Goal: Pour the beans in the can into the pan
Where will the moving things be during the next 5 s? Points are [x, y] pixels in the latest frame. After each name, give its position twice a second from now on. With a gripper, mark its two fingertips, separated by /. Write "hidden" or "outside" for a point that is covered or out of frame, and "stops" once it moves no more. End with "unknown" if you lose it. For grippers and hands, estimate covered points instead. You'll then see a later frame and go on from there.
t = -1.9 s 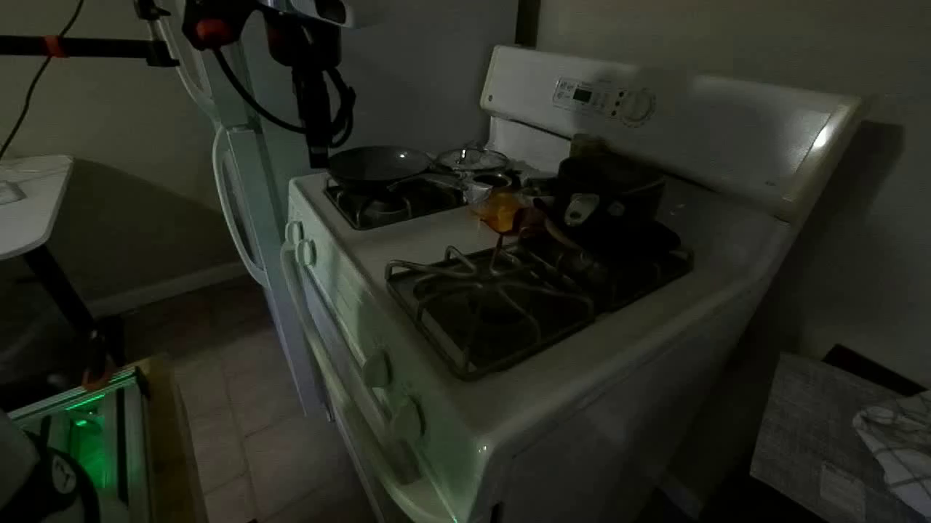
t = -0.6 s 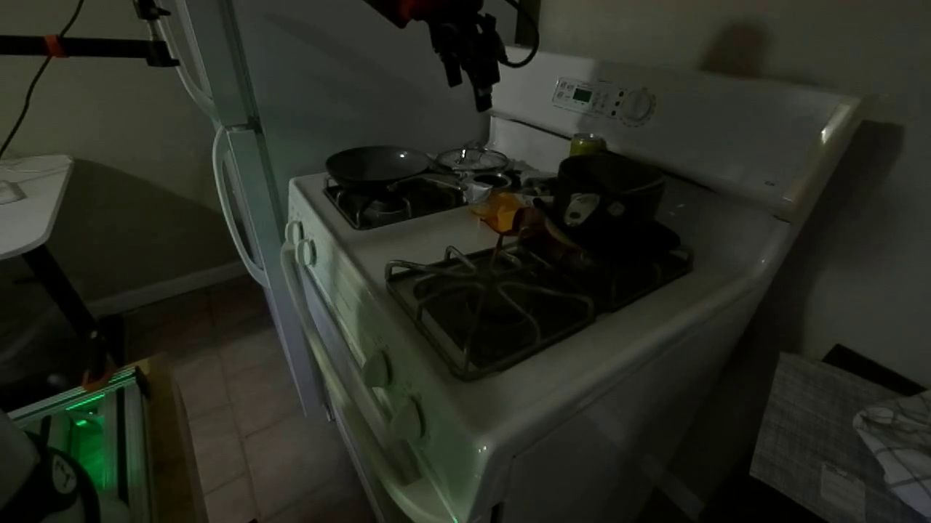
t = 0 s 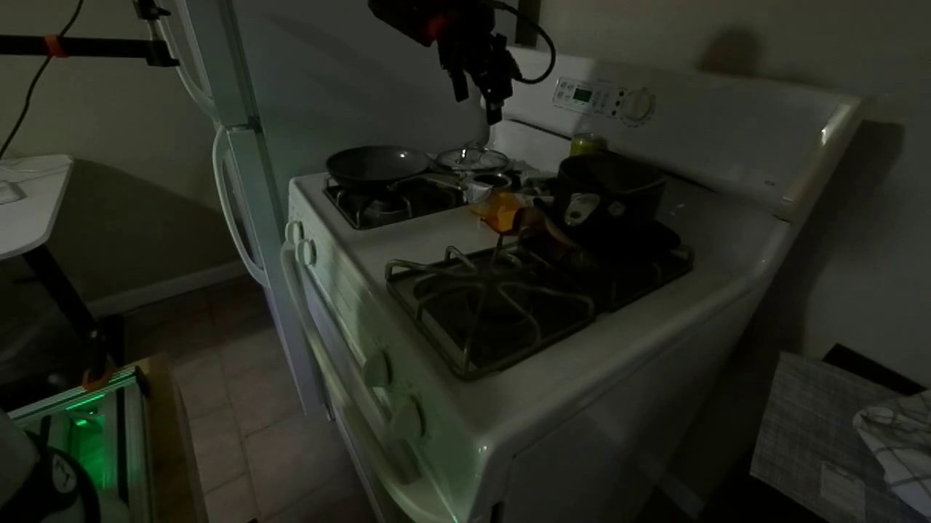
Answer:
open can with yellow label and foil lid: [493, 198] [493, 198] [493, 198] [493, 198] [493, 198] [493, 198] [494, 192] [497, 179] [499, 166] [477, 111] [431, 80]
gripper: [495, 122]/[464, 102] [532, 135]/[490, 127] [531, 142]/[490, 135] [525, 174]/[494, 166] [519, 192]/[490, 184] [516, 196]/[502, 190] [509, 193]/[505, 192] [513, 186]/[508, 185] [520, 160]/[515, 159] [499, 93]/[493, 94] [452, 56]/[446, 59]

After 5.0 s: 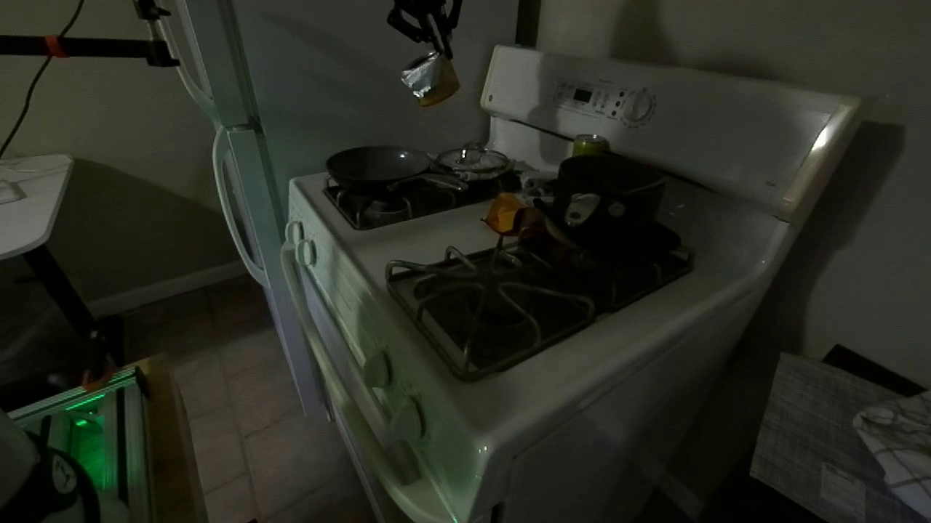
open can with yellow label and foil lid: [431, 80] [427, 77] [421, 75] [421, 73] [401, 56] [412, 52] [417, 49] [419, 46] [419, 40] [419, 51] [418, 36]
gripper: [452, 56]/[446, 59] [450, 53]/[445, 56] [427, 42]/[423, 46] [430, 40]/[426, 45] [402, 26]/[400, 31] [408, 26]/[406, 30] [410, 25]/[409, 28] [411, 32]/[410, 35] [411, 22]/[410, 25] [410, 38]/[410, 41] [417, 17]/[417, 19]

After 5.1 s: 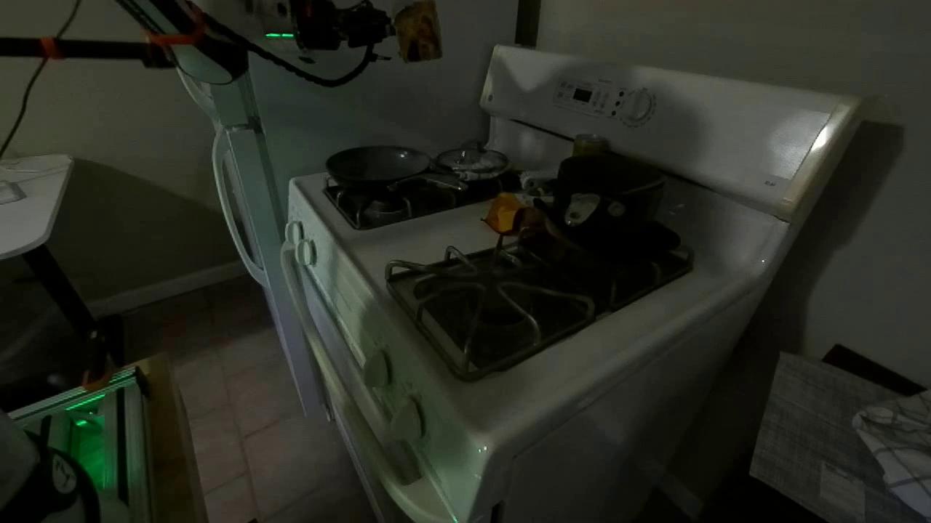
open can with yellow label and foil lid: [417, 30] [412, 65] [430, 104] [435, 124] [443, 102] [461, 116] [481, 136] [470, 159] [471, 161] [481, 168] [487, 186]
gripper: [410, 22]/[409, 24] [393, 46]/[392, 48] [428, 86]/[427, 89] [433, 97]/[431, 100] [445, 77]/[442, 81] [448, 74]/[445, 79] [499, 106]/[494, 109] [490, 144]/[484, 145] [495, 149]/[490, 149] [506, 154]/[500, 154] [508, 174]/[503, 173]

